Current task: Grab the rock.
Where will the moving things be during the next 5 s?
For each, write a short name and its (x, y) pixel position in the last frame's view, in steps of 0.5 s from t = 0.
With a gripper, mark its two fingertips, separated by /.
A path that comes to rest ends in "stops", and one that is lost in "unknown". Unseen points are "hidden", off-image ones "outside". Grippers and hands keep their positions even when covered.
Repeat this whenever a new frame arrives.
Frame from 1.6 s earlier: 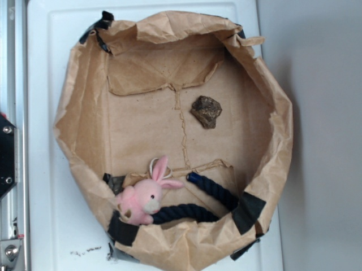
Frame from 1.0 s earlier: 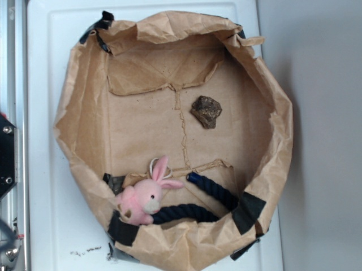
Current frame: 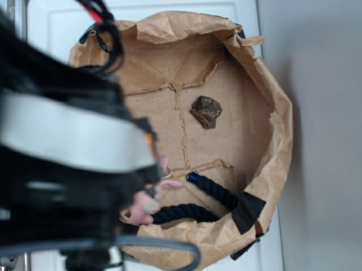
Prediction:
robot's right gripper: (101, 163)/(105, 254) (138, 168)/(138, 254) (152, 173)/(153, 255) (199, 169)/(206, 239) (216, 151)/(226, 209) (227, 136)/(236, 189) (223, 136)/(227, 186) (208, 133)/(211, 185) (215, 119)/(218, 171) (215, 123)/(217, 171) (223, 129)/(225, 170)

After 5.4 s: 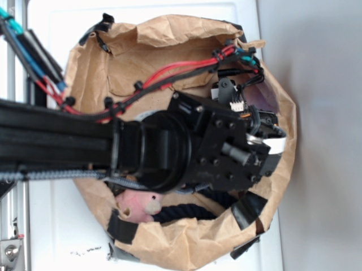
robot's right gripper: (228, 138)/(230, 166) (219, 145)/(221, 168) (204, 148)/(205, 168) (202, 143)/(203, 159) (204, 132)/(206, 164) (203, 140)/(205, 193) (205, 143)/(207, 192) (213, 142)/(215, 190) (202, 145)/(203, 196) (203, 137)/(204, 188) (201, 137)/(203, 185)

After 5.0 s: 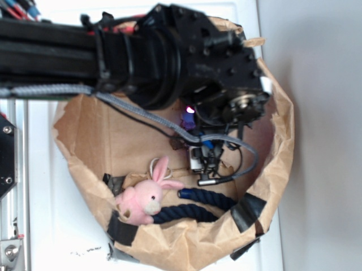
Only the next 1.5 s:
brown rock: (185, 137) (184, 137) (180, 142) (171, 144)
robot's right gripper: (201, 137)/(203, 185) (197, 143)/(196, 182) (193, 148)/(194, 189) (179, 148)/(182, 199)

